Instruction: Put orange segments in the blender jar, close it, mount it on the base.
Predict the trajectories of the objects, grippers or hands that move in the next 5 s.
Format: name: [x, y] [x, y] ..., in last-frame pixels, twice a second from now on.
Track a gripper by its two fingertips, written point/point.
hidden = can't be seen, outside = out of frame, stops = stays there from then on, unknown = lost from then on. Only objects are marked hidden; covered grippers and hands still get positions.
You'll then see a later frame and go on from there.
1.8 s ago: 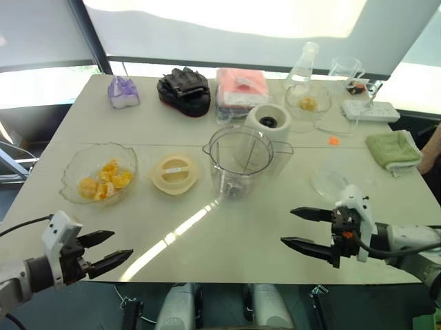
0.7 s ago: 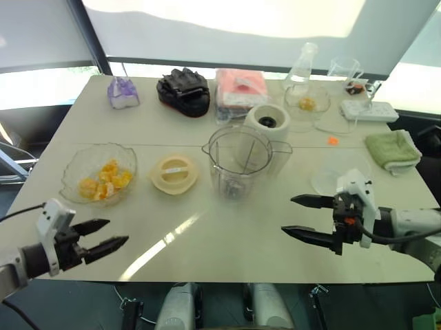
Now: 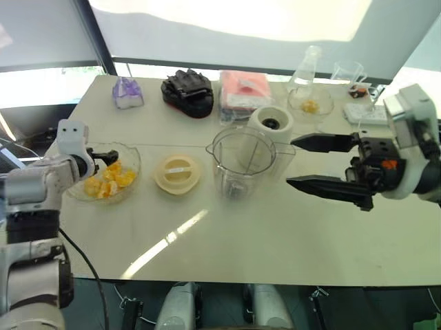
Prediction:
orange segment: [110, 171] [110, 171] [110, 171] [103, 168] [88, 154] [139, 104] [231, 107] [249, 121] [246, 135] [236, 175] [236, 182]
left gripper: [116, 153]/[118, 156] [127, 164]/[131, 167] [124, 165]/[129, 170] [112, 166]/[118, 173] [98, 147]/[102, 150] [149, 99]/[153, 102] [243, 104]/[247, 108] [262, 117]/[263, 134] [260, 128]/[258, 160] [252, 142]/[250, 175] [236, 155]/[238, 188]
right gripper: [290, 142]/[285, 180] [287, 146]/[280, 181] [290, 148]/[282, 182] [294, 151]/[284, 184] [290, 161]/[282, 192] [292, 171]/[281, 198] [291, 178]/[275, 202] [291, 177]/[274, 200] [292, 174]/[274, 197] [315, 178]/[292, 196] [354, 186]/[323, 195]

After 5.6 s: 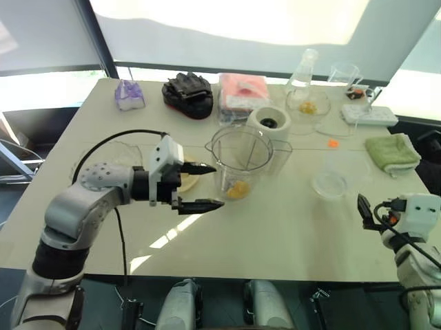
clear plastic measuring cup: [340, 174] [340, 174] [340, 174] [340, 174] [340, 174] [351, 153] [357, 71] [326, 83] [294, 95] [276, 102] [282, 95]
left gripper: [217, 170]/[225, 204] [215, 164]/[225, 197] [216, 164]/[226, 197] [217, 164]/[228, 198] [218, 166]/[227, 200] [210, 162]/[219, 196] [190, 139]/[201, 169] [186, 137]/[197, 166] [182, 135]/[194, 162] stops
right gripper: [400, 196]/[359, 194] [401, 192]/[364, 191] [392, 188]/[358, 189] [385, 184]/[355, 184] [374, 179]/[358, 180] [376, 155]/[370, 156] [392, 68]/[386, 71] [355, 69]/[350, 74] [318, 71]/[314, 77] [296, 72]/[293, 78] [306, 68]/[302, 73]

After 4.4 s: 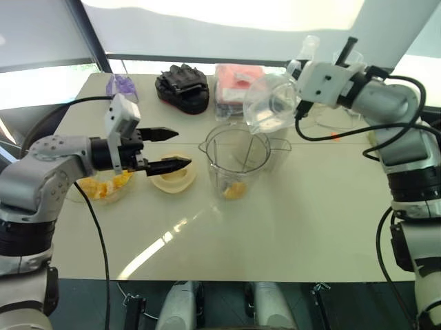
clear plastic measuring cup: [274, 103] [281, 96] [287, 90] [308, 76] [369, 124] [360, 160] [346, 171] [342, 169] stops
left gripper: [179, 133]/[192, 160] [180, 133]/[193, 160] [182, 133]/[194, 160] [183, 133]/[195, 160] [178, 135]/[192, 159] [174, 140]/[188, 163] [174, 146]/[189, 169] [174, 147]/[189, 169] [164, 143]/[179, 163] [166, 148]/[176, 170] [172, 154]/[178, 177]
right gripper: [294, 73]/[291, 79] [304, 68]/[300, 74] [314, 64]/[310, 70] [344, 60]/[338, 66] [395, 133]/[389, 135] [374, 168]/[368, 168] [363, 175]/[356, 175] [373, 182]/[351, 180] [379, 189]/[343, 190] [370, 174]/[339, 192] [347, 170]/[317, 192]

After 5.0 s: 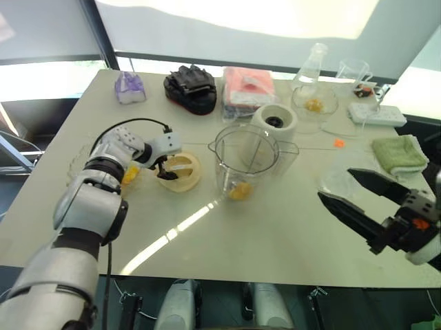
orange segment: [236, 190] [236, 190] [236, 190] [236, 190] [238, 189] [238, 187] [238, 187] [239, 189] [241, 193] [243, 196] [244, 197]
beige blender lid: [175, 174] [178, 173] [191, 107] [234, 103] [248, 133] [239, 145] [238, 147] [239, 148] [241, 150] [244, 153] [246, 155]
clear blender jar: [241, 162] [241, 162] [241, 162] [241, 162] [242, 161] [241, 160] [240, 161] [241, 162] [244, 165] [246, 168] [247, 169]
left gripper: [172, 154]/[178, 177] [185, 163]/[188, 171] [197, 91]/[203, 103] [243, 86]/[248, 100] [259, 121]/[259, 135] [250, 135]/[249, 148] [249, 137]/[248, 150] [249, 139]/[248, 152] [251, 140]/[251, 152] [254, 142]/[255, 153] [253, 141]/[257, 158]
right gripper: [347, 170]/[317, 192] [334, 171]/[306, 193] [327, 167]/[300, 186] [314, 161]/[288, 180] [297, 162]/[271, 178] [288, 156]/[263, 170] [286, 150]/[264, 162] [280, 152]/[268, 159] [280, 157]/[272, 161] [283, 162]/[275, 164] [283, 164]/[276, 166]

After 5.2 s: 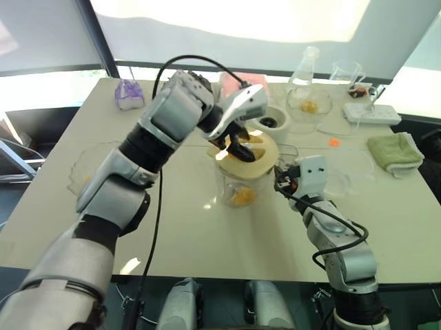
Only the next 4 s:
orange segment: [243, 197] [242, 197] [250, 177] [264, 140] [276, 113] [274, 113] [272, 116] stops
beige blender lid: [245, 154] [242, 155] [261, 126] [278, 76] [289, 43] [286, 45] [285, 49] stops
clear blender jar: [246, 169] [244, 169] [260, 145] [274, 104] [283, 79] [281, 79] [280, 82] stops
left gripper: [249, 138]/[255, 160] [264, 72]/[271, 97] [194, 102]/[203, 111] [190, 121]/[204, 135] [193, 126]/[209, 141] [193, 128]/[211, 144] [193, 130]/[210, 145] [194, 131]/[210, 145] [191, 128]/[208, 142]
right gripper: [283, 164]/[275, 166] [281, 164]/[274, 166] [298, 145]/[291, 148] [315, 99]/[308, 102] [324, 69]/[317, 71] [319, 71]/[312, 74] [318, 76]/[311, 79] [322, 80]/[309, 83] [329, 95]/[297, 100]

